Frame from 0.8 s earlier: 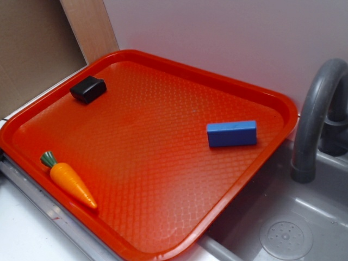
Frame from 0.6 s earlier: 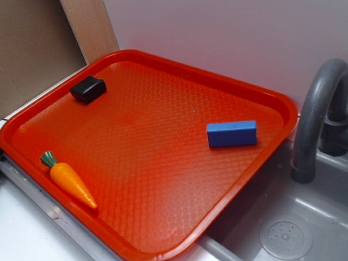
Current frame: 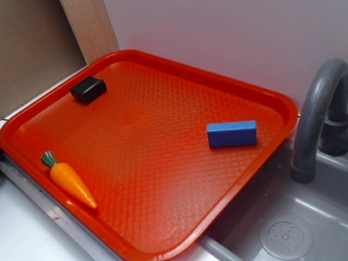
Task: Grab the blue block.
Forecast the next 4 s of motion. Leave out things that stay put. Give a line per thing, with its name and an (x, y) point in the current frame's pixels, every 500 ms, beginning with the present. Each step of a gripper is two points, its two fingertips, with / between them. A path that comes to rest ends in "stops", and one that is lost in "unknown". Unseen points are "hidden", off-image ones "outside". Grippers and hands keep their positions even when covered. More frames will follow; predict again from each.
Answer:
blue block: (232, 134) (232, 134) (232, 134) (232, 134) (232, 134) (232, 134) (232, 134) (203, 119) (141, 62)
robot's right gripper: outside (42, 1)/(47, 16) (127, 12)/(133, 36) (197, 47)/(203, 77) (220, 99)/(223, 131) (223, 131)/(225, 164) (227, 138)/(230, 160) (205, 125)/(208, 141) (144, 62)/(151, 74)

